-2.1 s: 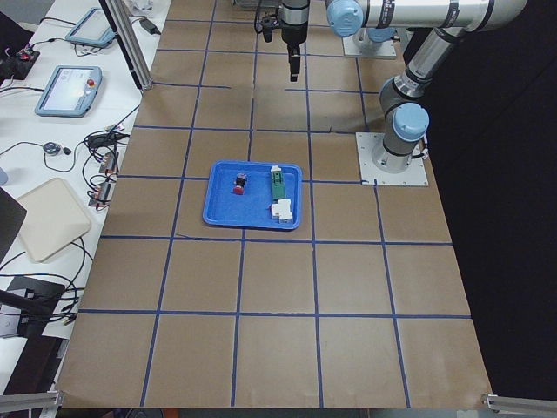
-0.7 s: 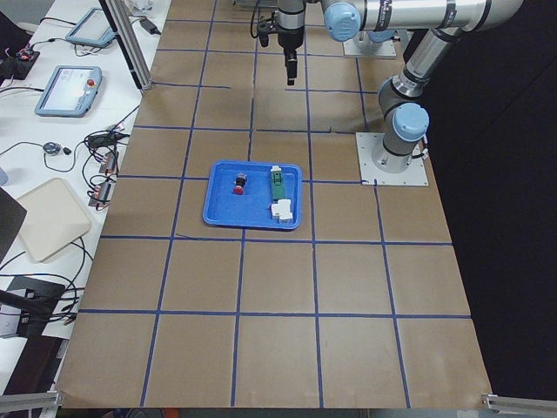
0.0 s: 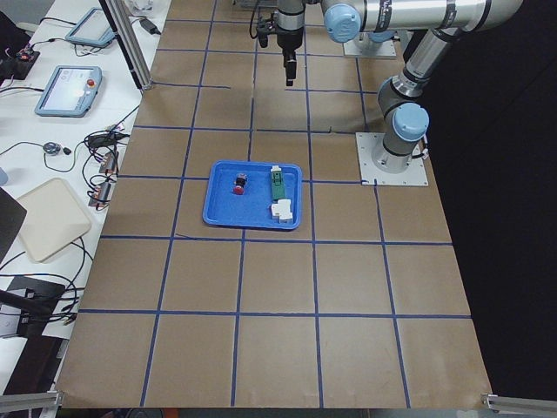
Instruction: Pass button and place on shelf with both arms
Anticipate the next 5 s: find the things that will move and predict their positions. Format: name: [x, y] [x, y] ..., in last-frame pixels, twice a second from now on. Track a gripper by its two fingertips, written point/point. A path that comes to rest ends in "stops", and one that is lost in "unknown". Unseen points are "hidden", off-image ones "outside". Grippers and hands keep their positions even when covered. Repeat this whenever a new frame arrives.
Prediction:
robot's left gripper: [289, 87]/[287, 70] [287, 93]/[283, 76] [280, 119]/[271, 101] [275, 154]/[260, 136] [260, 174]/[240, 160] [253, 184]/[229, 174] [249, 185]/[225, 179] [247, 190]/[223, 186] [249, 191]/[226, 189] stops

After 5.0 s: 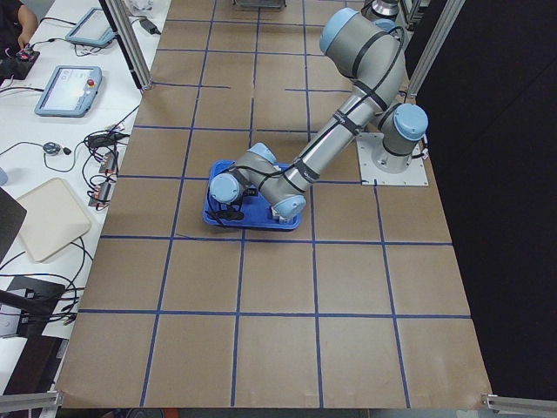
robot's left gripper: [251, 192]/[228, 190] [250, 192]/[230, 190] [247, 191]/[237, 190] [249, 186]/[238, 185] [243, 162]/[232, 160] [240, 108]/[229, 107] [251, 58]/[241, 58] [263, 27]/[253, 29] [269, 21]/[259, 22] [274, 17]/[265, 18] [277, 13]/[267, 14]

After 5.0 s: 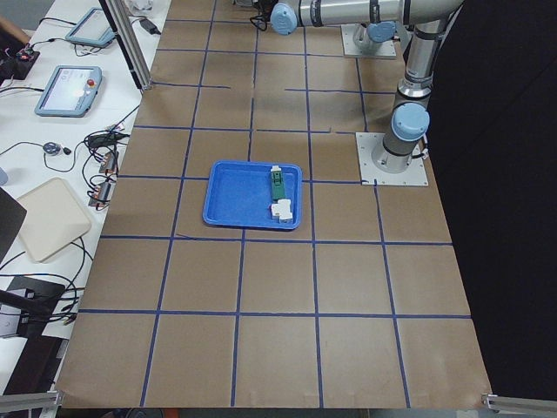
robot's left gripper: [277, 13]/[267, 14] [279, 10]/[270, 11] [280, 8]/[270, 9] [280, 7]/[270, 8] [280, 7]/[271, 8] [280, 4]/[271, 5] outside/[264, 2] [272, 16]/[251, 14] [262, 64]/[240, 56] [271, 87]/[254, 74] [278, 87]/[271, 71]
robot's right gripper: outside outside outside outside [283, 1]/[273, 2] [283, 1]/[273, 2] [283, 1]/[273, 2] outside outside outside outside

